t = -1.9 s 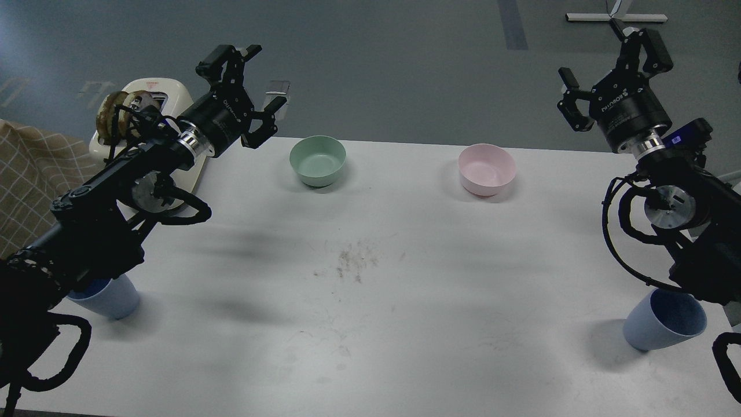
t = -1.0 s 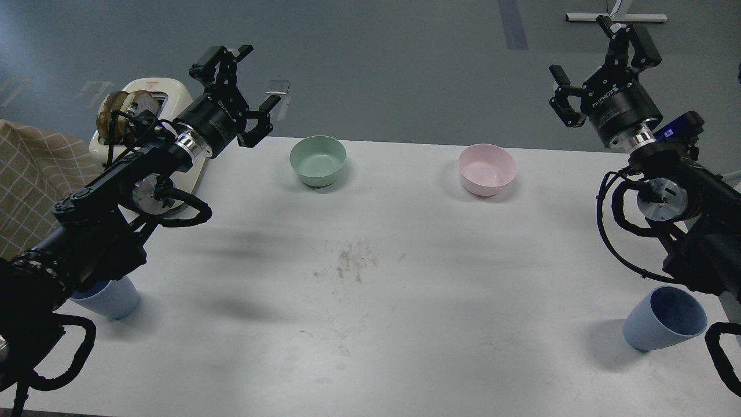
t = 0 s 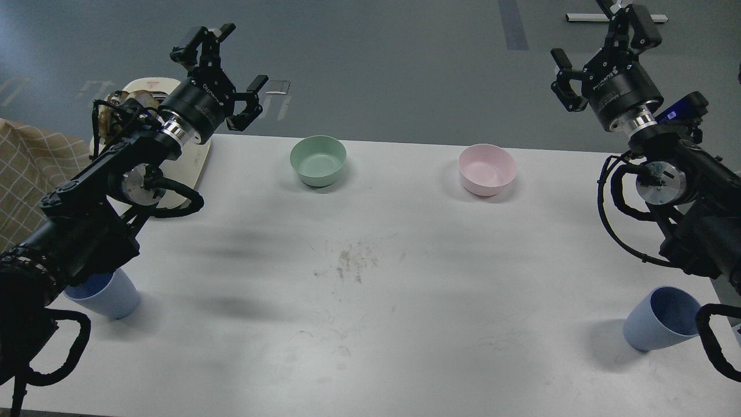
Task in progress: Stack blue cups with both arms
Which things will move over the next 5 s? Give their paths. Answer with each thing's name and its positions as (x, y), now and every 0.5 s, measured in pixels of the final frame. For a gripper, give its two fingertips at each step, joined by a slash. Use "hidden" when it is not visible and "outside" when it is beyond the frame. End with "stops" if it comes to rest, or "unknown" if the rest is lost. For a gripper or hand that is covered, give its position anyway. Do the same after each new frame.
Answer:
blue cup: (102, 287) (102, 287) (102, 287) (102, 287) (102, 287) (102, 287) (102, 287) (103, 288) (107, 288) (118, 274) (246, 193)
robot's left gripper: (230, 28)/(261, 74) (231, 29)/(263, 75) outside/(237, 45) outside/(219, 33) outside/(169, 22) (129, 59)/(94, 65) (95, 241)/(52, 223) (106, 269)/(67, 252) (97, 270)/(97, 270) (96, 261)/(96, 261) (224, 174)/(224, 174)
robot's right gripper: (602, 1)/(557, 49) (607, 4)/(562, 51) (608, 1)/(564, 49) outside/(557, 43) outside/(561, 43) outside/(561, 42) (608, 1)/(564, 49) (612, 6)/(569, 53) (618, 10)/(574, 56) (618, 8)/(574, 55) outside

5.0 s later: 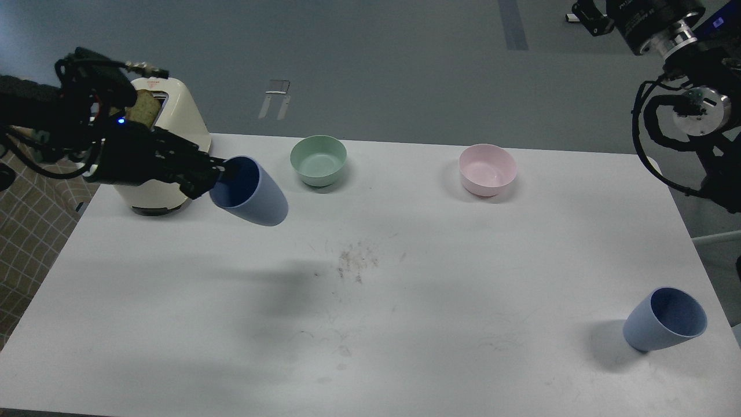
blue cup: (249, 191) (393, 222) (429, 254) (424, 267) stops
robot's left gripper: (229, 172)/(229, 172) (383, 197)/(383, 197) (446, 229)/(446, 229) (422, 248)/(421, 245) (427, 265)/(414, 230) (433, 188)/(407, 153) (371, 19)/(351, 51) outside/(346, 45) (360, 20)/(359, 70) (347, 17)/(346, 67) (339, 14)/(338, 64)
robot's right gripper: outside outside outside outside outside outside outside/(714, 36) outside outside (701, 307)/outside (678, 317)/(692, 318)

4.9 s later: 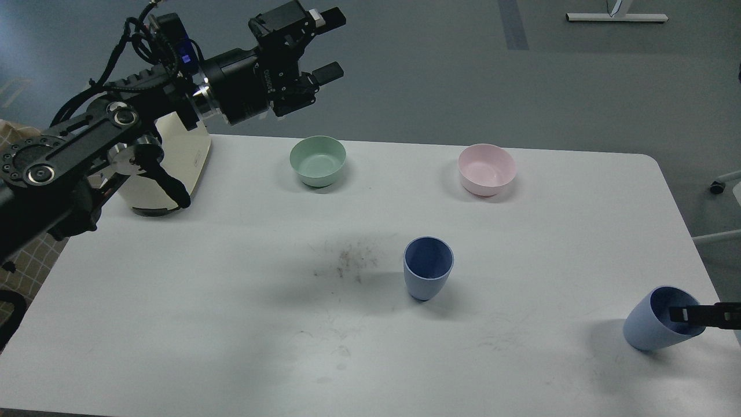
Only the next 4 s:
blue cup: (665, 319) (661, 317) (610, 188) (492, 167) (450, 223) (448, 240) (443, 249) (436, 255) (432, 258)
robot's left gripper: (342, 16)/(342, 65) (338, 14)/(338, 64) (338, 16)/(338, 65) (333, 8)/(333, 59) (326, 11)/(326, 60) (321, 14)/(321, 63) (320, 14)/(320, 63) (320, 14)/(320, 63) outside/(284, 52)
robot's right gripper: (678, 315)/(698, 316) (681, 318)/(681, 318) (647, 203)/(647, 203) (516, 149)/(516, 149) (459, 207)/(459, 207) (458, 223)/(458, 223) (451, 237)/(465, 217) (439, 214)/(468, 185) (488, 32)/(516, 53)

